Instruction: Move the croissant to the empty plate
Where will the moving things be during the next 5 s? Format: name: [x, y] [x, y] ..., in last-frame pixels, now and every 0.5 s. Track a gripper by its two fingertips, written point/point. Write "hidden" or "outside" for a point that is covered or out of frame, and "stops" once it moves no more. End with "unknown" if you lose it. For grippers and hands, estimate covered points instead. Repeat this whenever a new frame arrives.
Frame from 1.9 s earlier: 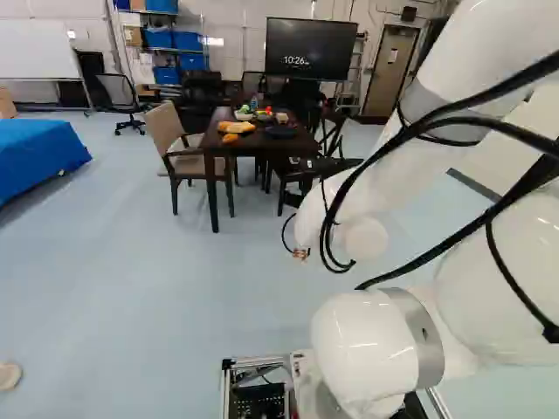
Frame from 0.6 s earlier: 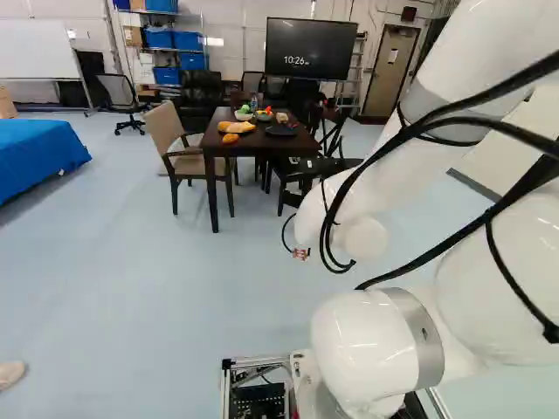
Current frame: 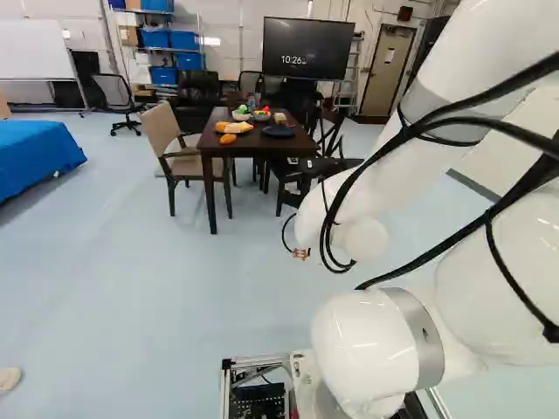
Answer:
golden croissant: [227, 139] [229, 141] [247, 145] [265, 149] [272, 153] [276, 160] [278, 169] [280, 178] [271, 189] [271, 201] [271, 201]

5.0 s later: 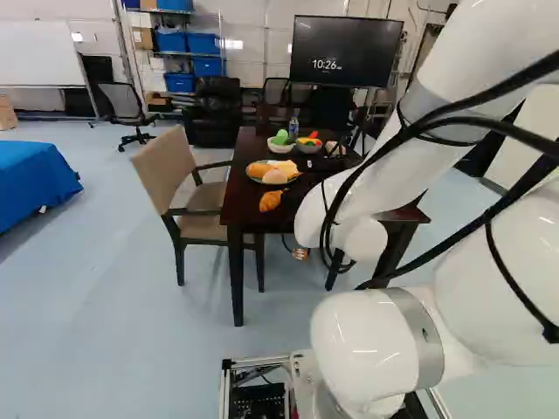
robot's right gripper: [289, 192]/[326, 192] [287, 188]/[325, 187] [281, 186]/[317, 185] [275, 187]/[311, 185] [271, 187]/[307, 186] [266, 187]/[302, 188] [259, 187]/[296, 189] [252, 186]/[289, 188] [245, 178]/[282, 183] [243, 164]/[279, 178] [247, 155]/[282, 175]

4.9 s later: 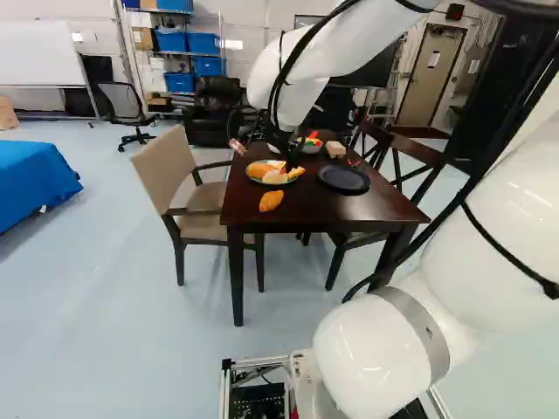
robot's right gripper: [246, 156]/[282, 174] [250, 156]/[285, 173] [250, 156]/[286, 170] [253, 171]/[289, 182] [253, 183]/[289, 193] [253, 193]/[288, 201] [252, 194]/[287, 202] [255, 198]/[290, 206] [255, 197]/[289, 206] [258, 199]/[286, 206] [261, 201]/[282, 206]

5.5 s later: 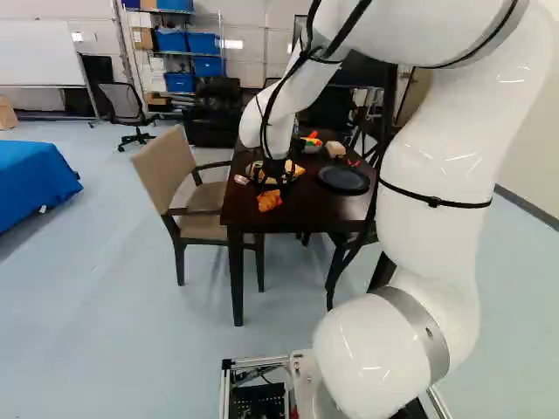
golden croissant: [269, 201] [274, 193] [280, 185] [290, 174] [306, 164] [318, 160] [326, 157] [335, 159] [337, 162] [338, 166] [339, 169]
robot's right gripper: [263, 202]/[280, 206] [263, 198]/[281, 202] [272, 186]/[289, 192] [284, 173]/[300, 179] [301, 163]/[317, 169] [313, 160]/[329, 165] [321, 157]/[336, 162] [331, 158]/[346, 163] [337, 159]/[352, 163] [338, 161]/[353, 166] [333, 170]/[347, 175]

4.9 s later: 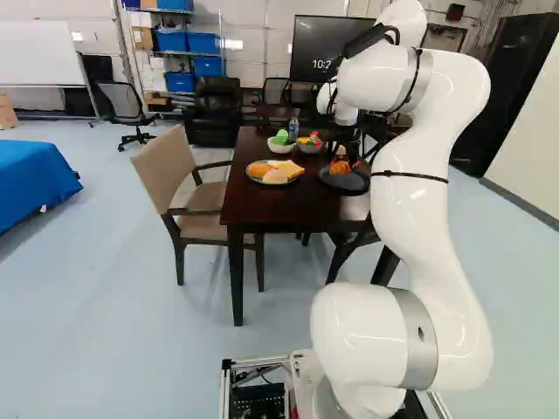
robot's right gripper: [334, 168]/[348, 173] [331, 173]/[345, 178] [327, 170]/[350, 178] [326, 166]/[353, 176] [329, 162]/[357, 172] [330, 158]/[359, 167] [328, 151]/[358, 163] [328, 143]/[358, 155] [329, 142]/[359, 154] [328, 142]/[358, 155] [324, 144]/[355, 157]

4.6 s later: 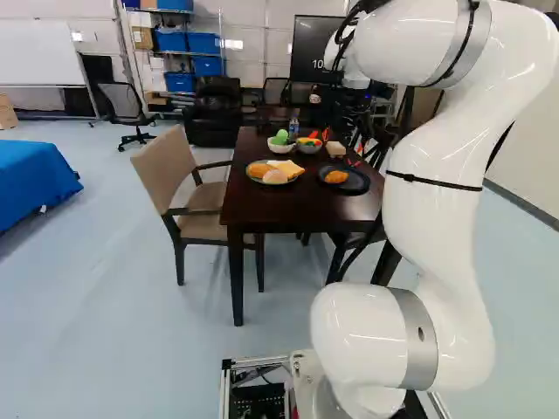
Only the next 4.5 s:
robot's right gripper: [327, 142]/[357, 155] [323, 145]/[354, 158] [318, 148]/[348, 162] [310, 153]/[341, 167] [302, 160]/[334, 172] [296, 169]/[328, 178] [292, 177]/[326, 183] [290, 184]/[325, 187] [289, 189]/[326, 190] [289, 192]/[326, 192]

